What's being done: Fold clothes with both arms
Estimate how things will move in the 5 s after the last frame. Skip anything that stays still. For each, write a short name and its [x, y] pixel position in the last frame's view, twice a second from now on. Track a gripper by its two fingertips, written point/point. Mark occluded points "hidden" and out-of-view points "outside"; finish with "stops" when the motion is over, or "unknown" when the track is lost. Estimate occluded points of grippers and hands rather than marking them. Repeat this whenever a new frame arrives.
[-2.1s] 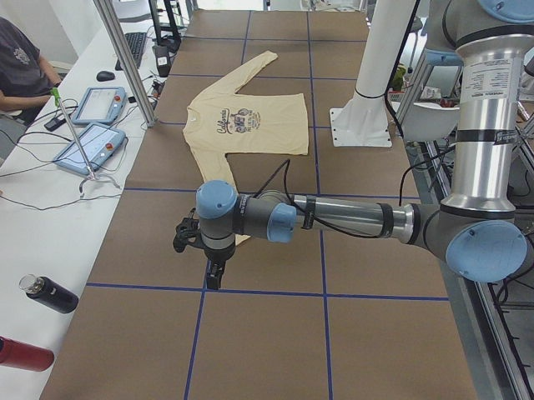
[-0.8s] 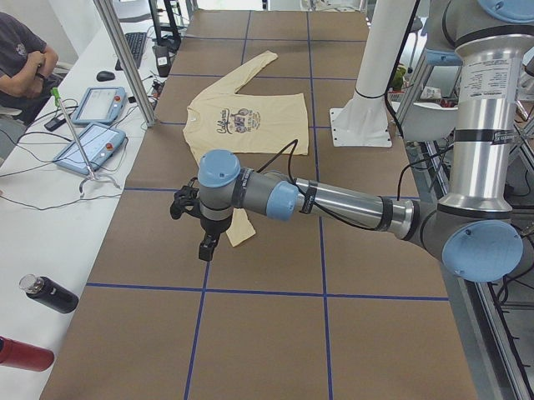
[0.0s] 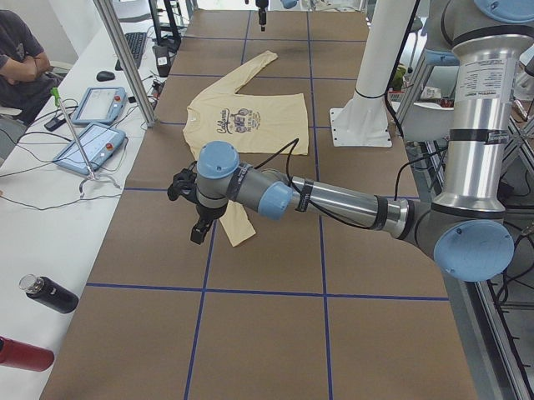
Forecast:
robot's left gripper: [200, 239]/[215, 215] [198, 238]/[214, 214] [199, 235]/[215, 211] [199, 232]/[215, 209] [201, 231]/[217, 207] [202, 229]/[218, 205] [202, 229]/[218, 204] [203, 229]/[218, 205] [206, 225]/[221, 200] stops
robot's right gripper: [264, 31]/[262, 25] [267, 43]/[264, 36] [272, 50]/[269, 44] [275, 54]/[272, 47] [275, 57]/[272, 50] [275, 57]/[273, 52] [274, 57]/[273, 55] [270, 54]/[270, 54] [266, 47]/[265, 47] [250, 44]/[250, 44] [228, 45]/[228, 45]

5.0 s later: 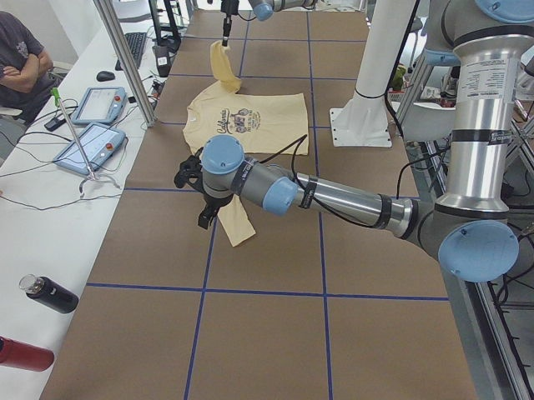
robot's left gripper: [208, 222]/[224, 198] [209, 225]/[224, 200] [209, 225]/[224, 200] [208, 223]/[222, 198] [208, 223]/[222, 198] [208, 225]/[222, 199] [209, 225]/[222, 199] [209, 218]/[219, 192] [214, 217]/[219, 193] [231, 232]/[232, 210] [238, 247]/[238, 225]
robot's right gripper: [227, 46]/[227, 46] [212, 66]/[212, 66] [212, 88]/[212, 88] [217, 102]/[217, 102] [215, 111]/[215, 110] [211, 113]/[211, 109] [209, 112]/[212, 105] [215, 101]/[219, 94] [224, 86]/[225, 76] [234, 67]/[233, 57] [236, 64]/[235, 55]

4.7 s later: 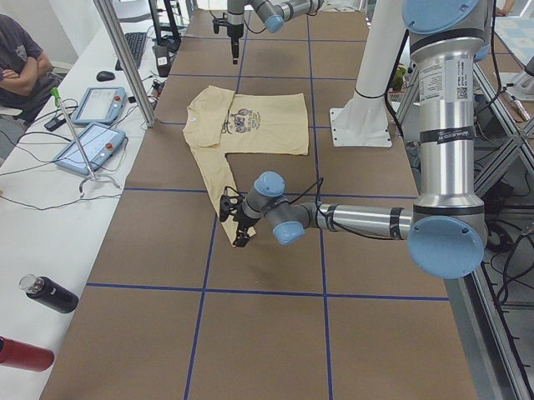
yellow long-sleeve shirt: [235, 133] [235, 133] [235, 133] [235, 133] [235, 133] [235, 133] [235, 132] [235, 131] [238, 126] stops
robot's left gripper: [234, 242]/[235, 220] [240, 247]/[240, 226] [243, 247]/[243, 228] [244, 246]/[245, 230] [244, 241]/[244, 233] [244, 231]/[244, 230] [246, 201]/[246, 200] [225, 160]/[225, 159] [223, 109]/[223, 108] [227, 73]/[226, 72] [223, 78]/[223, 77]
robot's right gripper: [236, 64]/[235, 55] [237, 64]/[235, 54] [238, 63]/[236, 54] [238, 63]/[236, 54] [237, 62]/[236, 54] [237, 62]/[236, 53] [244, 59]/[243, 50] [256, 55]/[255, 46] [261, 52]/[261, 44] stops

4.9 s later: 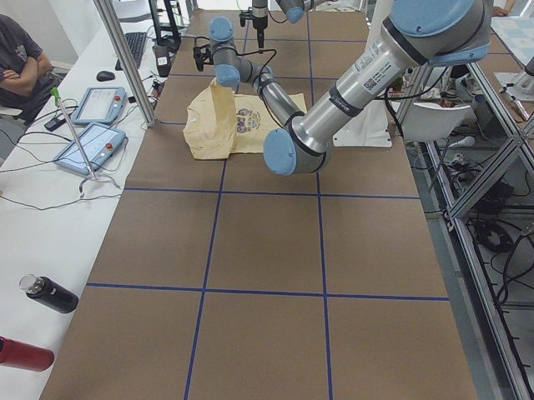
robot's left gripper: [224, 76]/[223, 76] [227, 85]/[227, 85] [236, 92]/[235, 92] [238, 95]/[238, 89] [242, 92]/[243, 75] [254, 99]/[254, 81] [266, 104]/[265, 85] [265, 105]/[264, 87] [265, 103]/[264, 85] stops
robot's right gripper: [262, 53]/[261, 44] [262, 54]/[261, 45] [262, 54]/[261, 45] [261, 54]/[261, 45] [261, 54]/[261, 46] [263, 57]/[263, 49] [272, 73]/[273, 66] [283, 84]/[284, 77] [293, 94]/[293, 85] [298, 97]/[297, 89] [301, 98]/[300, 92]

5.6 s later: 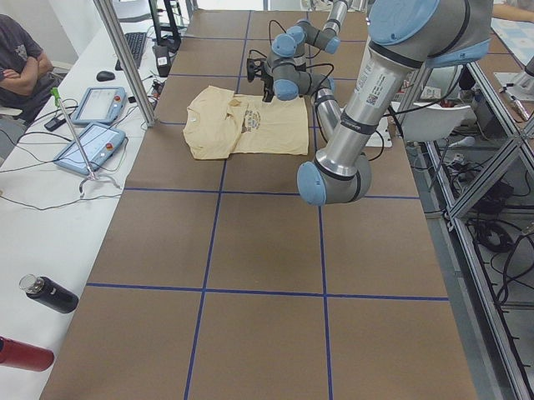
robot's left gripper: [264, 100]/[263, 81] [264, 101]/[263, 82] [267, 113]/[265, 94] [284, 135]/[282, 118] [299, 148]/[296, 133] [303, 152]/[301, 139] [303, 153]/[301, 143] [303, 156]/[301, 146] [303, 157]/[301, 149] stops

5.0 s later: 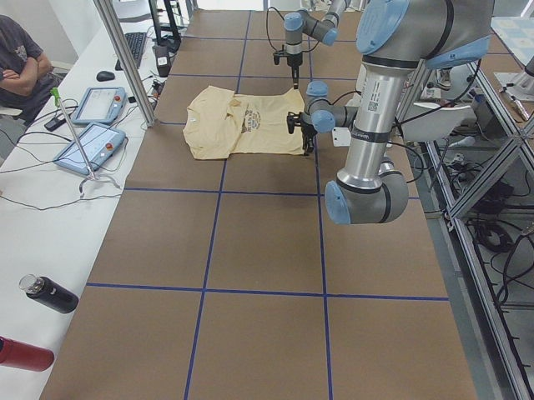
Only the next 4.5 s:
yellow long-sleeve shirt: [241, 123] [241, 123] [241, 122] [241, 122] [245, 121] [254, 122] [262, 123] [255, 124] [247, 124] [244, 124]
robot's left gripper: [306, 155]/[305, 150] [306, 154]/[306, 151] [306, 151]/[306, 151] [306, 143]/[305, 143] [314, 140]/[314, 140] [335, 134]/[335, 134] [326, 127]/[326, 126] [291, 118]/[291, 118] [259, 123]/[259, 122] [243, 124]/[243, 123]
robot's right gripper: [297, 88]/[297, 88] [297, 88]/[297, 88] [297, 88]/[297, 88] [298, 87]/[298, 87] [308, 83]/[308, 82] [322, 78]/[322, 78] [310, 76]/[310, 75] [284, 70]/[284, 70] [260, 63]/[260, 63] [245, 68]/[245, 68]

